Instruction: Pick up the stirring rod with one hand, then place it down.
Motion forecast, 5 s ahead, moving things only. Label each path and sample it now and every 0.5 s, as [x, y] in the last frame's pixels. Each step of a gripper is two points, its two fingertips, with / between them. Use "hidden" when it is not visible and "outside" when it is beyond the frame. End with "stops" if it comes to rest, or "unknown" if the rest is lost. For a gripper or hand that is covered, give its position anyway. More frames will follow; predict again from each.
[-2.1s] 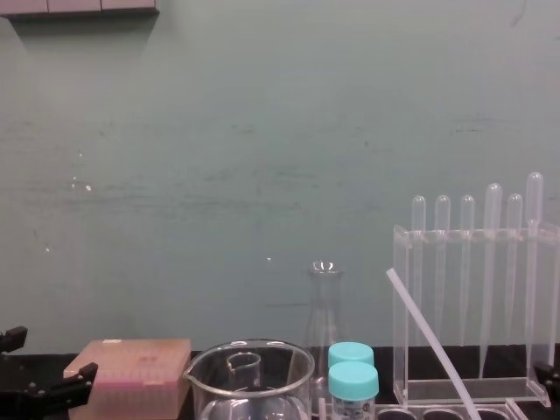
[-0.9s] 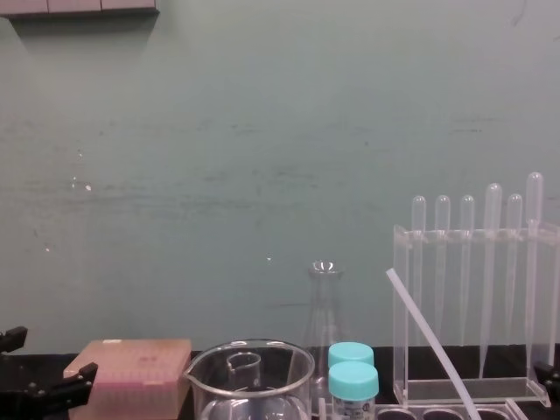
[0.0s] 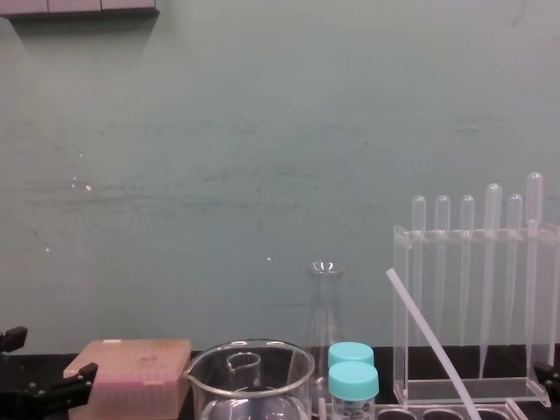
white stirring rod: [452, 377] [452, 377] [452, 377] [452, 377] [452, 377] [452, 377] [453, 377] [454, 375] [454, 352] [456, 261] [479, 216]
right black gripper: [539, 369]/[558, 336] [548, 263]/[558, 219] [436, 215]/[507, 163] [381, 287]/[437, 247] [374, 336]/[426, 306] [376, 335]/[425, 308] [386, 328]/[414, 312] [399, 321]/[407, 316] [402, 295]/[410, 290] [414, 197]/[422, 193] [439, 158]/[448, 149]

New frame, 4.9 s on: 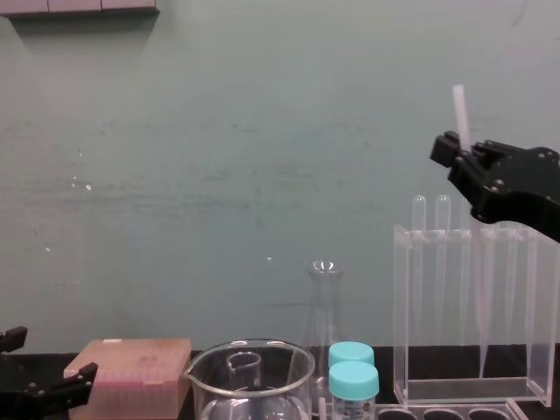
white stirring rod: [477, 208] [487, 247] stops
right black gripper: [437, 150]/[445, 142] [451, 186]/[459, 180] stops

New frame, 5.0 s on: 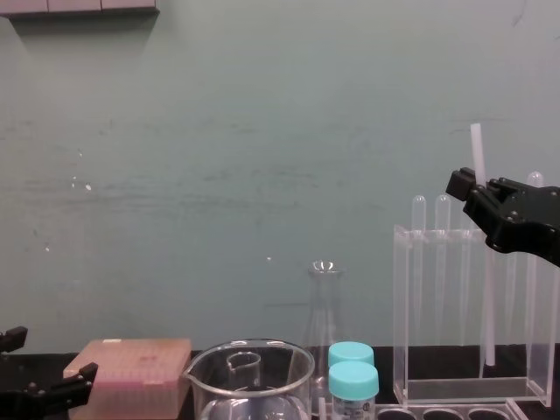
white stirring rod: [487, 244] [484, 242] [479, 258] [471, 283] [464, 317] [459, 353] [459, 359] [455, 364] [452, 377] stops
right black gripper: [452, 184]/[460, 178] [448, 182]/[457, 176] [441, 196]/[450, 189] [429, 219]/[438, 213] [419, 255]/[428, 249] [413, 296]/[421, 289] [412, 303]/[420, 296] [403, 304]/[422, 289] [391, 311]/[429, 282] [402, 257]/[449, 230] [461, 217]/[520, 193]

